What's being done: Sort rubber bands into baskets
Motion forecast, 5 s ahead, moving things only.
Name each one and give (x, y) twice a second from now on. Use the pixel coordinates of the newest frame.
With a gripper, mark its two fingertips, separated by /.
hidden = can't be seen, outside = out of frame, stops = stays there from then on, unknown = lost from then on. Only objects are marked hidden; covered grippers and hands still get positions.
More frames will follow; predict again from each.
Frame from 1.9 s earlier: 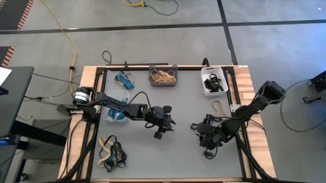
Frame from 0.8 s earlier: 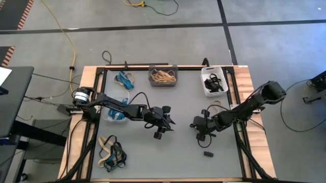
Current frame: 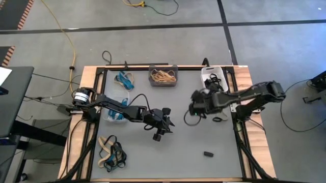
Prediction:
tan rubber band: (220, 110) (220, 110) (220, 110) (220, 110) (220, 110) (220, 110) (220, 110) (220, 110) hidden hidden (184, 117)
robot's left gripper: (174, 127)/(172, 132) (174, 127)/(172, 132) (174, 127)/(172, 132) (173, 127)/(171, 132) (173, 127)/(171, 132) (174, 127)/(172, 132) (173, 127)/(172, 132) (174, 127)/(172, 132) (174, 127)/(172, 132) (175, 125)/(173, 130) (179, 120)/(178, 126)
robot's right gripper: (199, 94)/(199, 94) (216, 82)/(216, 81) (215, 81)/(217, 80) (213, 84)/(217, 80) (212, 95)/(216, 91) (217, 111)/(222, 108) (215, 114)/(220, 111) (215, 116)/(219, 113) (213, 117)/(213, 117) (200, 116)/(200, 116) (185, 119)/(185, 119)

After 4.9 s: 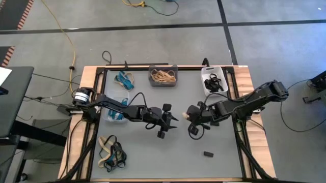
tan rubber band: (186, 116) (179, 120) (177, 116) (175, 112) (172, 100) (168, 88) (165, 76) stops
robot's left gripper: (178, 121)/(177, 127) (179, 115)/(179, 121) (180, 118)/(180, 118) (178, 106)/(178, 106) (171, 76)/(171, 76) (160, 61)/(160, 61) (162, 72)/(162, 72) (163, 73)/(164, 76) (165, 73)/(166, 78) (173, 97)/(173, 102) (176, 108)/(175, 114)
robot's right gripper: (188, 119)/(188, 119) (181, 123)/(181, 123) (181, 125)/(181, 124) (187, 121)/(189, 114) (191, 122)/(195, 114) (191, 125)/(195, 118) (191, 125)/(195, 118) (192, 125)/(195, 118) (197, 123)/(201, 116) (207, 124)/(211, 117) (215, 127)/(219, 120)

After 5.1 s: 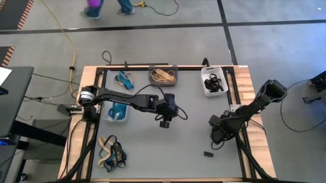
robot's left gripper: (176, 110)/(175, 116) (178, 119)/(177, 124) (179, 125)/(178, 130) (180, 128)/(178, 134) (179, 131)/(177, 137) (179, 132)/(177, 137) (179, 132)/(177, 137) (180, 132)/(179, 137) (183, 132)/(181, 137) stops
robot's right gripper: (216, 127)/(220, 120) (212, 125)/(212, 125) (205, 112)/(205, 112) (207, 92)/(207, 92) (215, 85)/(215, 85) (215, 86)/(218, 83) (207, 95)/(211, 90) (202, 116)/(204, 111) (200, 141)/(200, 135) (202, 150)/(202, 144) (205, 166)/(205, 157)

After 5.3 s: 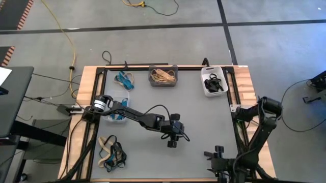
short wide black rubber band: (208, 154) (208, 154) (207, 152) (203, 134) (202, 112) hidden hidden hidden hidden hidden hidden
robot's left gripper: (183, 131)/(183, 137) (183, 131)/(183, 137) (183, 132)/(182, 137) (183, 135)/(182, 141) (182, 135)/(180, 140) (180, 132)/(178, 138) (177, 131)/(176, 136) stops
robot's right gripper: (207, 169)/(207, 160) (208, 160)/(209, 152) (207, 153)/(207, 153) (201, 135)/(201, 135) (200, 112)/(200, 112) (205, 90)/(205, 89) (214, 79)/(214, 79) (214, 81)/(215, 81) (213, 84)/(217, 82) (204, 83)/(210, 79) (191, 92)/(195, 86)

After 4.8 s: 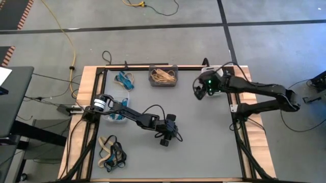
robot's left gripper: (177, 130)/(175, 136) (176, 129)/(175, 135) (172, 123)/(171, 128) (169, 121)/(168, 126) (165, 113)/(164, 119) (160, 113)/(160, 119) (159, 123)/(158, 130) (156, 132)/(155, 139) (150, 144)/(149, 150) (140, 155)/(138, 162) (127, 161)/(125, 168)
robot's right gripper: (194, 87)/(199, 82) (187, 101)/(191, 94) (185, 112)/(188, 105) (184, 121)/(187, 113) (186, 128)/(188, 119) (185, 128)/(188, 119) (186, 132)/(189, 123) (186, 140)/(189, 131) (184, 139)/(186, 131) stops

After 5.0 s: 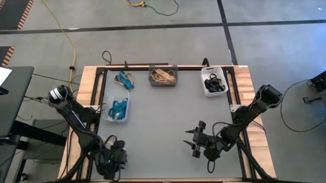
long wide black rubber band: hidden (117, 152) (117, 152) (119, 152) (122, 152) (127, 149) (134, 145) (135, 143) (140, 137) (146, 141) (146, 143)
long thin black rubber band: hidden (119, 157) (119, 157) (120, 156) (122, 155) (129, 152) (138, 149) (137, 146) (149, 152) stops
robot's left gripper: (127, 161)/(125, 168) (119, 148)/(119, 154) (118, 145)/(118, 151) (119, 140)/(120, 145) (124, 147)/(124, 147) (130, 147)/(130, 147) (133, 141)/(133, 141) (137, 140)/(137, 140) (140, 139)/(140, 139) (146, 142)/(146, 142) (150, 148)/(150, 148)
robot's right gripper: (184, 141)/(186, 132) (184, 141)/(186, 132) (184, 141)/(186, 132) (184, 141)/(186, 132) (184, 141)/(186, 132) (184, 141)/(186, 132) (183, 141)/(185, 132) (178, 149)/(178, 139) (159, 153)/(159, 144) (154, 152)/(153, 142) (153, 148)/(153, 138)

